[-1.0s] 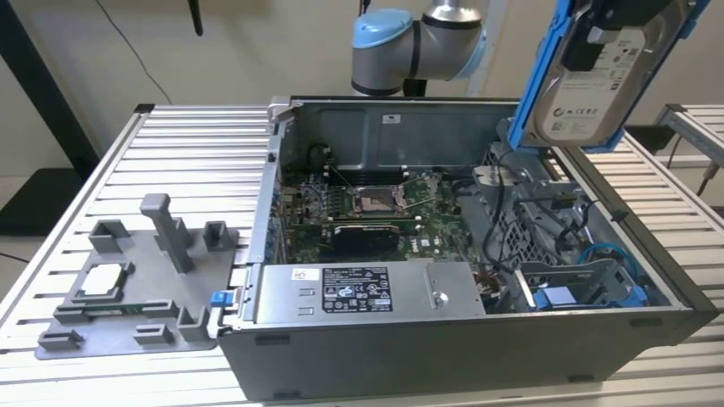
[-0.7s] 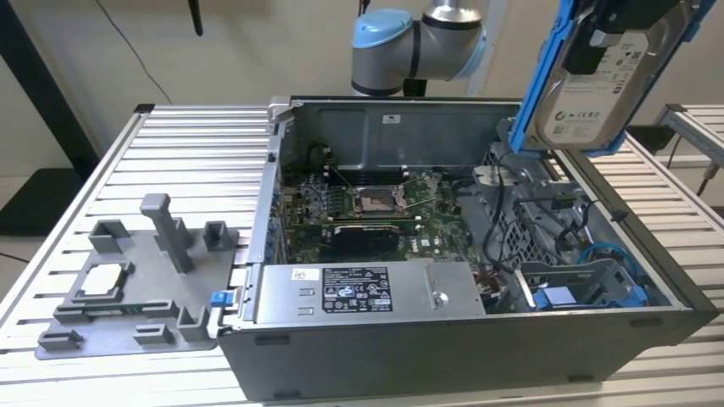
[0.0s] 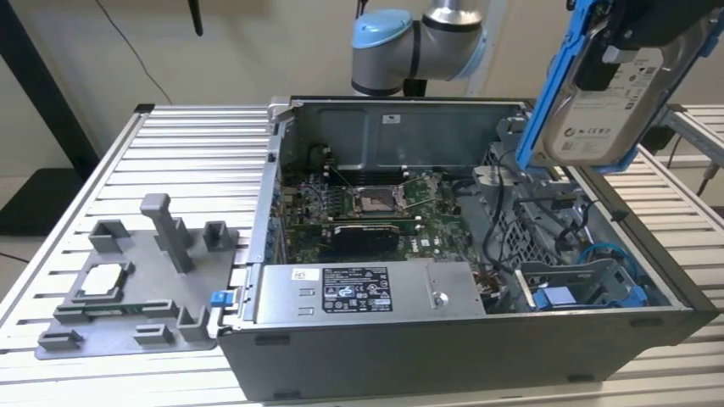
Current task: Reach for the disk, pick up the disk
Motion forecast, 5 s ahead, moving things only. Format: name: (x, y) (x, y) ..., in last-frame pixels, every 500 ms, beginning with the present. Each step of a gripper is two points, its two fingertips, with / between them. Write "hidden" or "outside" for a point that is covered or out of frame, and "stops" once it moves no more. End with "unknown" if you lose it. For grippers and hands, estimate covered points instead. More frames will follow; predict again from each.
hard disk in blue caddy: (614, 80) (621, 91) (630, 104) (639, 119) (645, 132) (646, 147) (643, 155) (640, 162) (639, 163) stops
black robot gripper: (590, 88)/(584, 76) (598, 99)/(590, 86) (606, 112)/(598, 99) (617, 128)/(609, 114) (622, 141)/(614, 128) (624, 156)/(616, 142) (620, 164)/(613, 151) (618, 171)/(610, 157) (617, 173)/(609, 159) stops

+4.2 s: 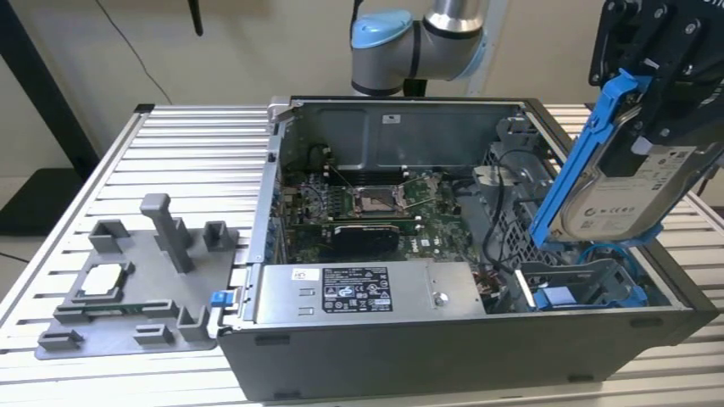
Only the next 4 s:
hard disk in blue caddy: (639, 164) (637, 166) (636, 168) (634, 171) (632, 173) (637, 177) (641, 182) (646, 186) (649, 190)
black robot gripper: (617, 174)/(609, 159) (615, 176)/(607, 161) (613, 178)/(605, 163) (611, 180)/(604, 165) (610, 182)/(602, 167) (615, 186)/(607, 172) (619, 191)/(611, 176) (624, 195)/(616, 181) (628, 199)/(620, 184)

